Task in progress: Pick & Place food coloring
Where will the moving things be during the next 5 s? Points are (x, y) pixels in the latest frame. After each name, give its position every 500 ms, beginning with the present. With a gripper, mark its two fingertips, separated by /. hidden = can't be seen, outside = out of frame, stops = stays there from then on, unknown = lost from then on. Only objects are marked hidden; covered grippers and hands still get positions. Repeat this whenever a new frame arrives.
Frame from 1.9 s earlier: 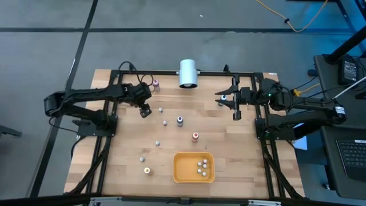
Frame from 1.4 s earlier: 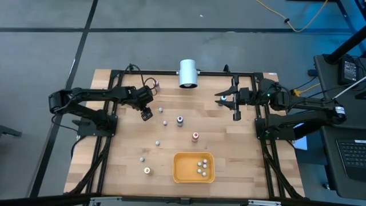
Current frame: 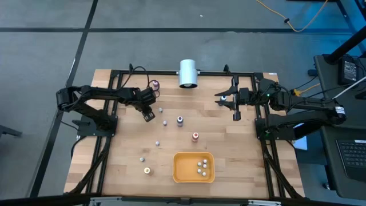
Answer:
small grey ball: hidden hidden (159, 110) (164, 131) (171, 141) (180, 148) (188, 149) hidden hidden hidden hidden
robot's left gripper: (150, 110)/(151, 111) (151, 107)/(152, 108) (159, 107)/(160, 109) (164, 129)/(164, 131) (169, 143)/(168, 146) (181, 145)/(180, 148) (190, 147)/(189, 150) (192, 150)/(192, 153) (194, 152)/(194, 155) (194, 157)/(194, 160) (196, 158)/(195, 161)

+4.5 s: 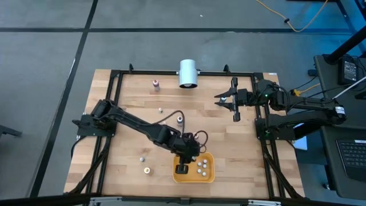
robot's left gripper: (194, 157)/(194, 160) (196, 158)/(195, 161) (196, 158)/(195, 161) (198, 158)/(198, 161) (199, 158)/(198, 161) (198, 160)/(198, 163) (199, 158)/(198, 163) (199, 156)/(198, 161) (197, 149)/(196, 154) (190, 137)/(189, 142) (166, 126)/(166, 131)

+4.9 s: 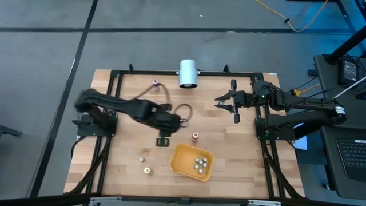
robot's left gripper: (172, 126)/(172, 131) (150, 133)/(151, 138) (140, 147)/(141, 152) (139, 153)/(140, 160) (142, 154)/(141, 162) (142, 155)/(142, 163) (144, 157)/(144, 164) (145, 158)/(145, 161) (144, 159)/(144, 161) (142, 162)/(142, 164) (143, 154)/(142, 157)

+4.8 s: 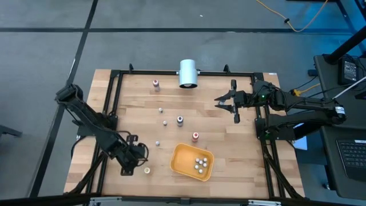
robot's left gripper: (140, 158)/(139, 160) (144, 152)/(144, 155) (157, 142)/(156, 145) (179, 138)/(179, 140) (186, 146)/(185, 149) (191, 161)/(191, 164) (195, 165)/(195, 168) (196, 169)/(195, 172) (198, 167)/(197, 170) (198, 172)/(197, 174) (198, 172)/(197, 174)

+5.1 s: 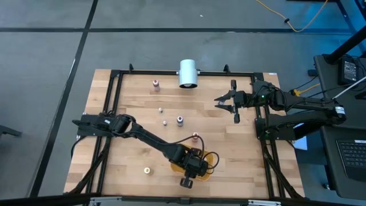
robot's left gripper: (198, 171)/(197, 174) (197, 171)/(196, 174) (197, 171)/(196, 174) (197, 171)/(196, 175) (197, 170)/(196, 175) (195, 168)/(194, 172) (183, 157)/(181, 161) (162, 141)/(161, 146) (144, 124)/(144, 128) (140, 117)/(139, 122) (148, 120)/(147, 126)

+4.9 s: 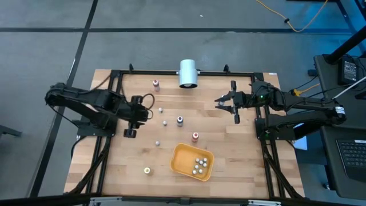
robot's left gripper: (146, 118)/(145, 123) (158, 129)/(156, 135) (159, 136)/(157, 142) (159, 137)/(157, 143) (160, 138)/(158, 145) (162, 140)/(160, 147) (160, 140)/(159, 147) (160, 144)/(159, 147) (159, 144)/(159, 146) (162, 143)/(161, 145) (165, 132)/(164, 135)

